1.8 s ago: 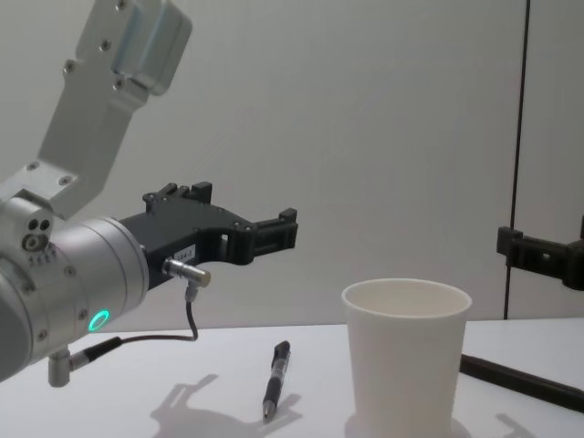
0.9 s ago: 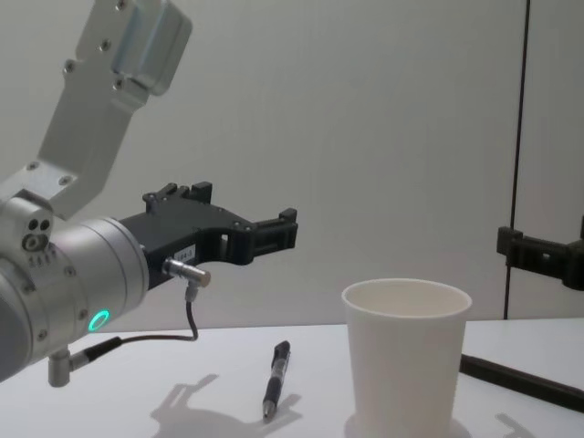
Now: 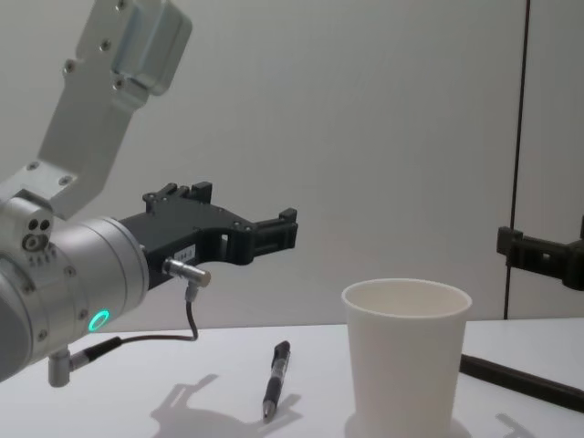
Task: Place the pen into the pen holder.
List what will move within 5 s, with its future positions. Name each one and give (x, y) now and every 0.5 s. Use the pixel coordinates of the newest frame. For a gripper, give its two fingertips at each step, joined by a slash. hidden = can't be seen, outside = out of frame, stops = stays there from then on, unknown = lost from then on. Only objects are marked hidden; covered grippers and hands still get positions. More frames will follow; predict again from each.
right gripper: (504, 240)/(582, 226) (504, 240)/(582, 226) (504, 240)/(582, 226) (504, 240)/(582, 226) (504, 240)/(582, 226) (504, 240)/(582, 226) (504, 240)/(582, 226) (497, 234)/(580, 219) (488, 239)/(566, 213) (479, 260)/(547, 226) (475, 271)/(541, 245)

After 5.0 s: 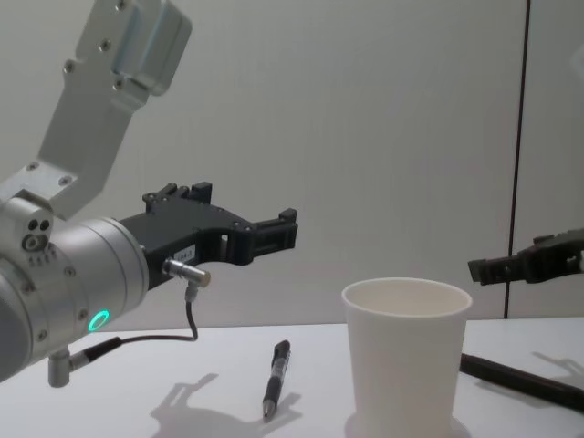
right gripper: (475, 271)/(541, 245) (449, 293)/(510, 268) (423, 314)/(479, 290) (401, 334)/(453, 311) (397, 350)/(449, 326) (394, 363)/(445, 338) stops

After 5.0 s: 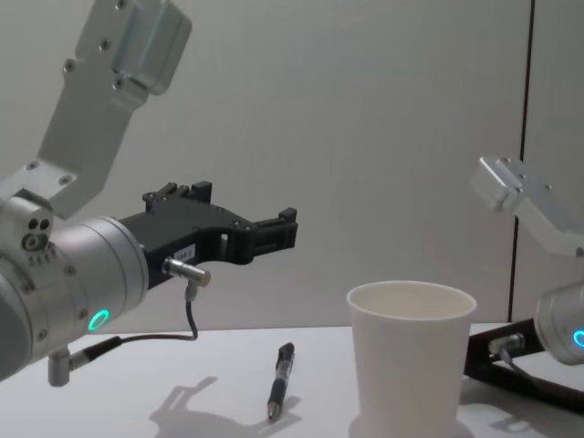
black marker with red ends: (516, 380) (516, 380) (516, 383) (515, 388) (512, 390) (508, 391) (491, 361) (465, 290) (440, 206) (416, 136) (397, 184)
right gripper: (398, 364)/(445, 341) (404, 361)/(440, 344) (413, 357)/(433, 348) (420, 354)/(429, 349) (420, 353)/(428, 349) (418, 352)/(426, 347) (404, 321)/(411, 316) (385, 244)/(392, 241) (368, 151)/(375, 151) (350, 73)/(357, 75) (324, 120)/(331, 122)

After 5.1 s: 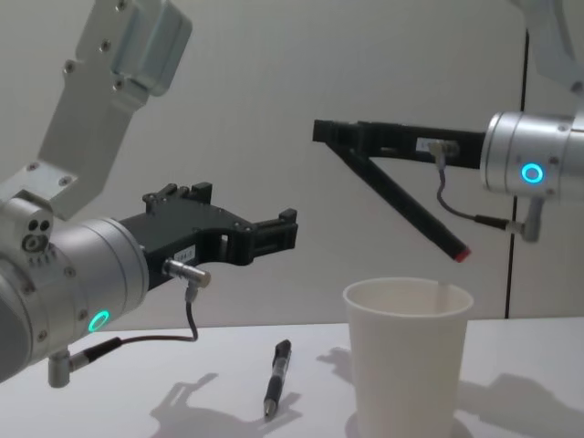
black marker with red ends: (394, 194) (378, 153) (360, 173) (350, 185) (340, 175) (342, 153) (345, 158) (344, 184) (343, 207) (342, 227) (347, 226)
right gripper: (319, 130)/(326, 133) (299, 75)/(305, 80) (280, 93)/(285, 99) (274, 100)/(275, 110) (273, 80)/(270, 95) (280, 49)/(275, 66) (277, 54)/(274, 71) (269, 89)/(267, 103) (265, 119)/(265, 131) (261, 145)/(262, 157) (264, 145)/(265, 156)

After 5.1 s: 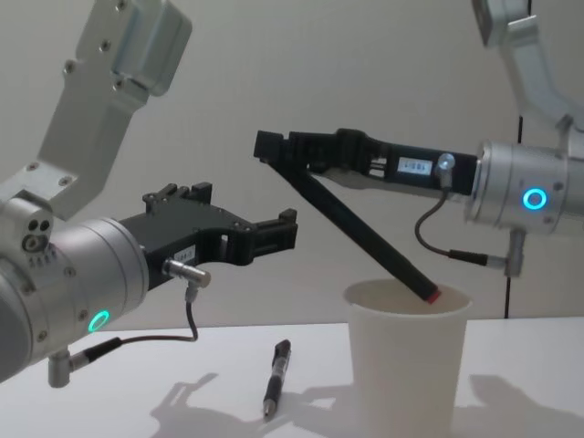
black marker with red ends: (349, 225) (353, 223) (359, 235) (368, 245) (382, 326) stops
right gripper: (266, 144)/(266, 155) (268, 141)/(269, 151) (271, 159)/(273, 168) (276, 174)/(279, 182) (271, 176)/(297, 181) (273, 173)/(312, 181) (330, 162)/(365, 169) (387, 151)/(419, 158) (460, 140)/(494, 148) (543, 130)/(582, 140) (574, 130)/(582, 135)

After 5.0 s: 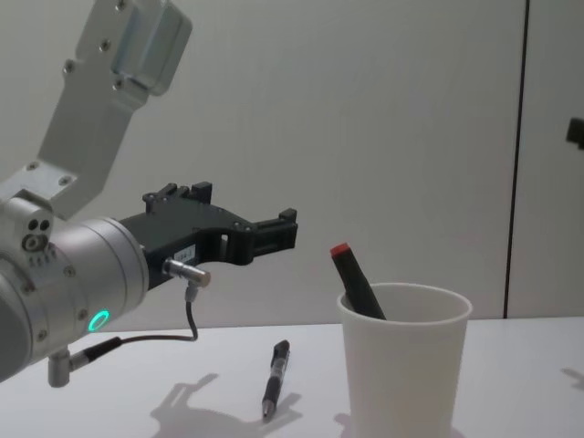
left gripper: (204, 191)/(289, 218) (204, 191)/(289, 218) (205, 193)/(290, 221) (208, 215)/(292, 243) (212, 250)/(297, 275) (220, 276)/(304, 298) (236, 300)/(319, 321) (234, 326)/(316, 350) (228, 347)/(309, 371) (223, 365)/(303, 387) (224, 370)/(301, 390)
right gripper: (574, 130)/(582, 135) (535, 189)/(582, 182) (506, 236)/(582, 224) stops

